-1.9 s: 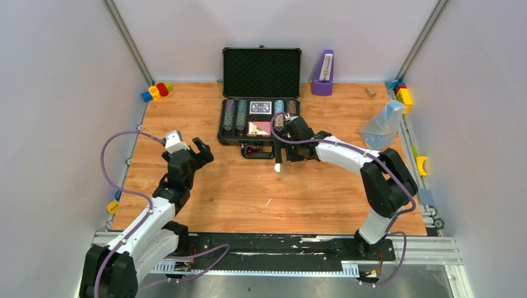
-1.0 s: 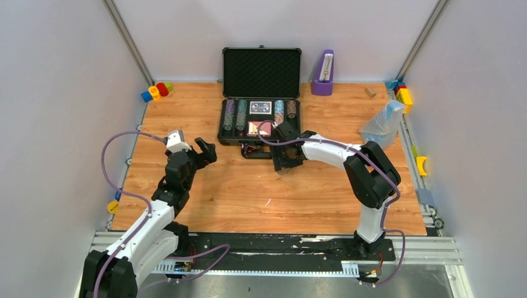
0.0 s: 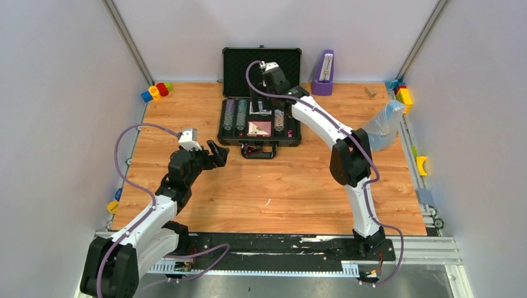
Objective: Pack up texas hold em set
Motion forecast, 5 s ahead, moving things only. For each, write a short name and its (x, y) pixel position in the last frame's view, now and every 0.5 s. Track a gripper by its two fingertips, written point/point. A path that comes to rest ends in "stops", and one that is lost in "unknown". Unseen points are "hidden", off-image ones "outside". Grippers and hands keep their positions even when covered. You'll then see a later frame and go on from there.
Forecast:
robot's left gripper: (209, 150)/(227, 148) (209, 151)/(228, 149) (212, 153)/(230, 151) (211, 148)/(229, 147) (210, 151)/(226, 145) (230, 164)/(241, 152) (239, 163)/(247, 151) (248, 152)/(250, 147) (248, 147)/(248, 147) (239, 144)/(239, 144) (236, 151)/(247, 142)
robot's right gripper: (256, 106)/(277, 102) (262, 120)/(284, 114) (273, 144)/(293, 136) (269, 138)/(287, 127) (283, 150)/(303, 141) (292, 168)/(311, 162) (292, 173)/(310, 167) stops

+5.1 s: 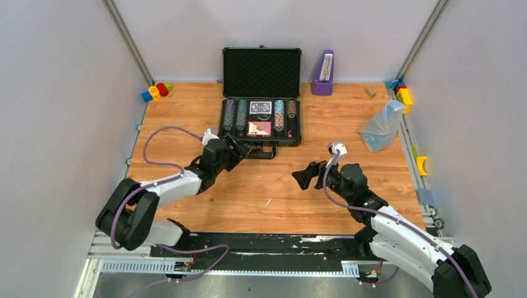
black and red triangular marker: (251, 150) (251, 150) (251, 150) (250, 150) (253, 162) (254, 177) (253, 184) hidden hidden hidden hidden
robot's left gripper: (239, 157)/(250, 147) (246, 157)/(253, 148) (250, 148)/(250, 148) (244, 149)/(244, 149) (249, 134)/(249, 134) (249, 132)/(258, 124) (243, 168)/(264, 169) (245, 176)/(263, 186) (250, 181)/(266, 193) stops

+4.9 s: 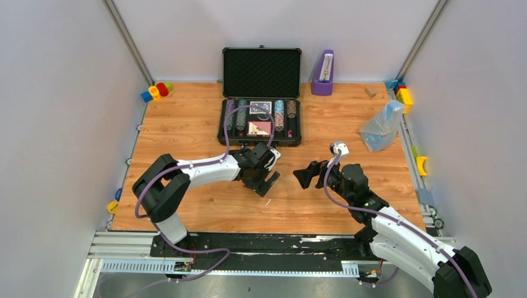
black poker case: (260, 99) (260, 99) (260, 99) (260, 99) (260, 99) (260, 99) (260, 99) (261, 102) (262, 120) (262, 142) (262, 142)
clear round dealer button: (260, 108) (260, 108) (260, 108) hidden hidden (260, 108) (260, 108) (261, 111) (262, 128) (262, 150) (262, 150)
black and red triangular marker: hidden hidden hidden hidden (254, 125) (254, 125) (254, 125) (254, 129) (253, 148) (252, 173) (252, 173)
robot's left gripper: (249, 181)/(264, 193) (250, 182)/(261, 191) (252, 166)/(265, 174) (248, 121)/(264, 126) (225, 120)/(246, 122) (210, 129)/(221, 124) (219, 132)/(226, 129) (220, 133)/(224, 132) (219, 155)/(222, 154) (207, 167)/(222, 163) (208, 168)/(222, 164)
robot's right gripper: (294, 171)/(312, 165) (294, 171)/(312, 165) (294, 171)/(312, 166) (295, 171)/(313, 165) (295, 164)/(315, 162) (297, 125)/(311, 129) (298, 130)/(306, 133) (296, 132)/(301, 134) (298, 159)/(303, 160) (298, 157)/(317, 161) (329, 124)/(331, 126)

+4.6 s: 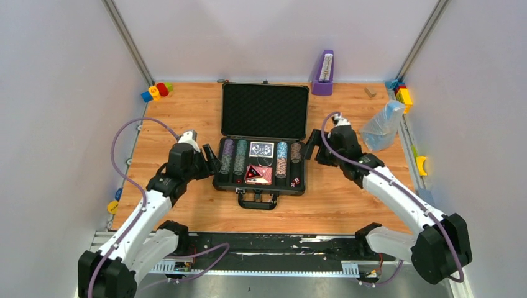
black poker case: (262, 142) (262, 142) (260, 147) (256, 164) (256, 168) (256, 168) (256, 168) (256, 168) (256, 168) (257, 165) (258, 161)
robot's left gripper: (207, 167)/(221, 163) (208, 168)/(222, 165) (199, 157)/(214, 154) (178, 143)/(196, 141) (201, 157)/(218, 155) (208, 173)/(224, 169) (220, 167)/(233, 166) (239, 189)/(251, 191) (239, 204)/(248, 206) (238, 209)/(241, 209) (232, 198)/(234, 197)
robot's right gripper: (302, 151)/(319, 155) (329, 121)/(329, 122) (297, 114)/(297, 114) (282, 114)/(282, 114) (281, 157)/(282, 157) (279, 172)/(290, 169) (281, 182)/(291, 177) (278, 188)/(288, 182) (280, 204)/(288, 199) (285, 201)/(288, 200) (280, 195)/(283, 194)

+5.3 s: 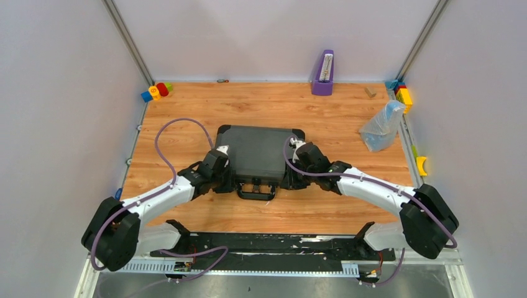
robot's left gripper: (233, 187)/(235, 187) (232, 182)/(236, 182) (233, 196)/(234, 196) (237, 187)/(237, 187) (245, 185)/(245, 185) (244, 186)/(244, 186) (248, 181)/(248, 181) (242, 191)/(242, 191) (250, 188)/(250, 188) (256, 188)/(256, 188) (254, 184)/(254, 184)
robot's right gripper: (282, 185)/(285, 184) (278, 180)/(283, 178) (275, 167)/(276, 167) (273, 164)/(273, 164) (274, 164)/(274, 164) (278, 164)/(279, 164) (282, 162)/(283, 161) stops

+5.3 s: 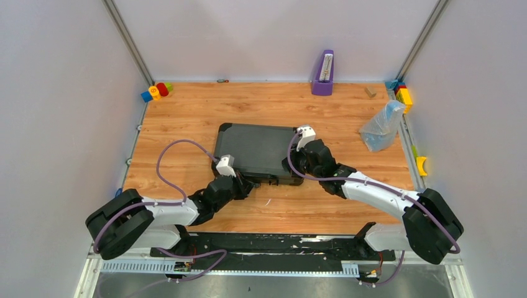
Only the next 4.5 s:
robot's left gripper: (253, 183)/(253, 183) (252, 181)/(252, 181) (247, 188)/(247, 188) (242, 175)/(242, 175) (245, 169)/(245, 169) (251, 177)/(251, 177) (251, 184)/(251, 184) (252, 187)/(252, 187) (255, 186)/(255, 186) (260, 180)/(260, 180)

